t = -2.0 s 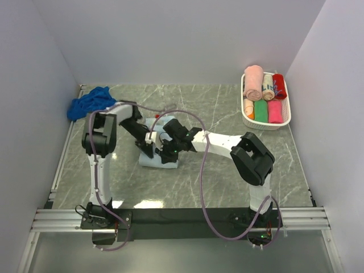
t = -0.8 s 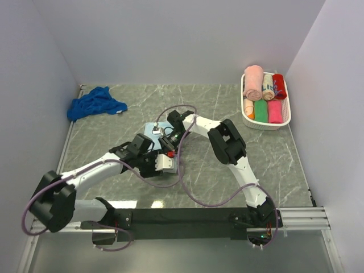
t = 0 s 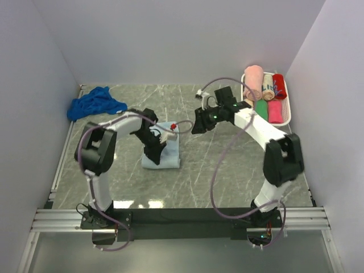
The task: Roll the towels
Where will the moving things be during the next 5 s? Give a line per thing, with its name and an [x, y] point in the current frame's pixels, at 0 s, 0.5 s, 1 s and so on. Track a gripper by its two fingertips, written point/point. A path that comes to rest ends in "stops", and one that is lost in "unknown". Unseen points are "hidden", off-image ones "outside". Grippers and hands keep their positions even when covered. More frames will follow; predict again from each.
light blue towel: [162, 146] [161, 145] [161, 145] [161, 145] [161, 145] [163, 152] [165, 159] [165, 159] [166, 158] [168, 155] [167, 154]
robot's left gripper: [159, 163]/[159, 164] [158, 159]/[159, 159] [158, 158]/[159, 158] [158, 158]/[159, 158] [156, 154]/[158, 155] [129, 127]/[132, 130] [134, 149]/[139, 159] [162, 162]/[162, 175] [163, 170]/[163, 172] [163, 165]/[163, 167] [162, 163]/[163, 164]
robot's right gripper: [191, 133]/[195, 130] [171, 159]/[175, 147] [165, 167]/[166, 154] [162, 162]/[162, 149] [162, 158]/[162, 158] [167, 169]/[167, 168] [167, 173]/[167, 173] [167, 171]/[168, 172] [169, 166]/[171, 167] [197, 121]/[204, 121] [204, 137]/[209, 133]

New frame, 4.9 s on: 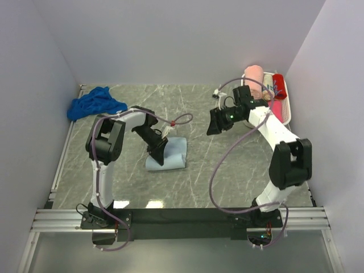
robot's left gripper: [163, 164]/[163, 165] [162, 160]/[163, 160] [162, 160]/[163, 160] [162, 160]/[163, 160] [160, 151]/[162, 151] [160, 136]/[161, 136] [159, 141]/[160, 141] [159, 141]/[159, 141] [149, 128]/[153, 128] [133, 124]/[139, 129] [158, 159]/[158, 173]
robot's right gripper: [207, 133]/[213, 130] [185, 154]/[188, 144] [169, 169]/[169, 156] [168, 160]/[168, 159] [166, 154]/[166, 154] [167, 156]/[167, 155] [168, 159]/[167, 158] [168, 164]/[168, 162] [166, 163]/[166, 162] [168, 166]/[168, 166] [168, 166]/[168, 166]

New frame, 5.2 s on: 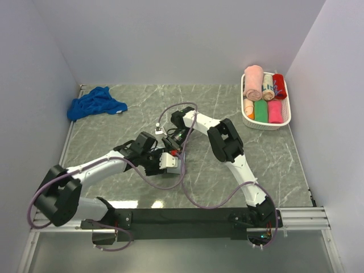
light blue towel: [166, 161] [168, 160] [171, 160] [172, 159] [172, 159] [169, 158] [165, 159] [165, 158] [164, 157] [171, 155] [171, 155]
robot's left gripper: [162, 161]/[162, 172] [163, 165]/[163, 168] [166, 164]/[166, 167] [169, 161]/[170, 161] [168, 160]/[169, 160] [167, 159]/[168, 159] [142, 134]/[145, 134] [148, 148]/[151, 155] [157, 157]/[158, 162] [161, 156]/[162, 157] [162, 157]/[162, 157]
robot's right gripper: [168, 166]/[168, 166] [170, 155]/[173, 154] [194, 110]/[202, 103] [216, 149]/[223, 142] [186, 166]/[187, 150] [178, 159]/[178, 158] [174, 159]/[174, 159] [173, 158]/[173, 157] [174, 160]/[175, 159] [186, 142]/[188, 141] [212, 132]/[215, 128]

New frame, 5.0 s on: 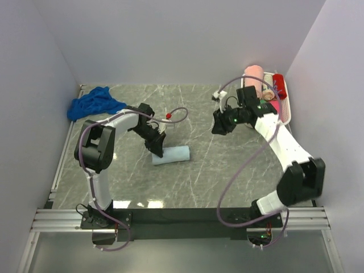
light blue towel: [171, 155] [171, 155] [170, 155] [169, 153] [173, 150] [210, 134] [262, 116] [292, 104] [292, 104] [287, 107] [285, 106]
robot's left gripper: [162, 157]/[162, 157] [162, 156]/[162, 156] [162, 156]/[162, 156] [161, 155]/[162, 155] [140, 132]/[147, 136] [132, 116]/[143, 120] [135, 113]/[146, 116] [138, 115]/[148, 118] [138, 119]/[149, 121] [137, 122]/[148, 124] [137, 124]/[148, 126]
robot's right gripper: [212, 132]/[215, 128] [189, 158]/[192, 145] [171, 165]/[171, 151] [169, 157]/[168, 152] [169, 154]/[169, 150] [204, 136]/[206, 136] [261, 115]/[265, 116] [296, 96]/[300, 97] [289, 105]/[293, 106] [284, 106]/[289, 106] [282, 106]/[286, 106]

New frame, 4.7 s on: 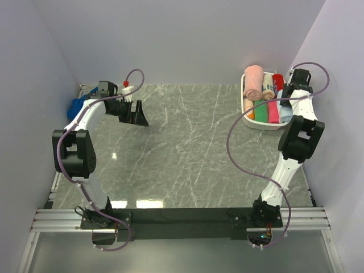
dark blue towel: [95, 104] [95, 104] [95, 104] [95, 104] [95, 104] [96, 104] [100, 104] [101, 105] [101, 105] [107, 108] [152, 130]
robot's left gripper: [137, 123]/[148, 125] [136, 125]/[148, 126] [136, 124]/[148, 125] [133, 116]/[145, 118] [103, 93]/[118, 94] [109, 112]/[118, 114] [120, 113]/[121, 114] [179, 148]/[181, 150] [116, 98]/[126, 99] [123, 110]/[125, 110] [169, 141]/[170, 141]
robot's right gripper: [283, 105]/[288, 106] [279, 107]/[283, 108] [276, 108]/[285, 109] [273, 107]/[289, 111] [266, 109]/[285, 110] [241, 109]/[260, 103] [230, 115]/[246, 110] [237, 122]/[253, 121] [237, 122]/[253, 121] [238, 124]/[254, 122] [235, 131]/[245, 131]

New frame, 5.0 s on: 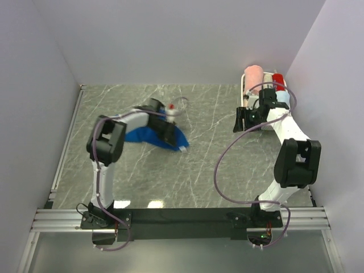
dark blue towel: [155, 131] [165, 138] [166, 138] [166, 138] [167, 137] [167, 137] [169, 137] [173, 137] [177, 136] stops
robot's left gripper: [174, 144]/[175, 145] [152, 119]/[157, 119] [135, 125]/[141, 125] [129, 118]/[135, 119] [133, 119]/[140, 122] [132, 120]/[140, 122] [132, 120]/[140, 121] [133, 122]/[133, 122] [119, 110]/[128, 111] [138, 130]/[148, 134] [144, 134]/[145, 135]
robot's right gripper: [234, 131]/[245, 131] [221, 143]/[228, 143] [196, 152]/[203, 150] [194, 150]/[194, 150] [200, 148]/[200, 148] [200, 148]/[200, 148] [200, 148]/[200, 148] [203, 147]/[203, 147] [220, 138]/[220, 138] stops

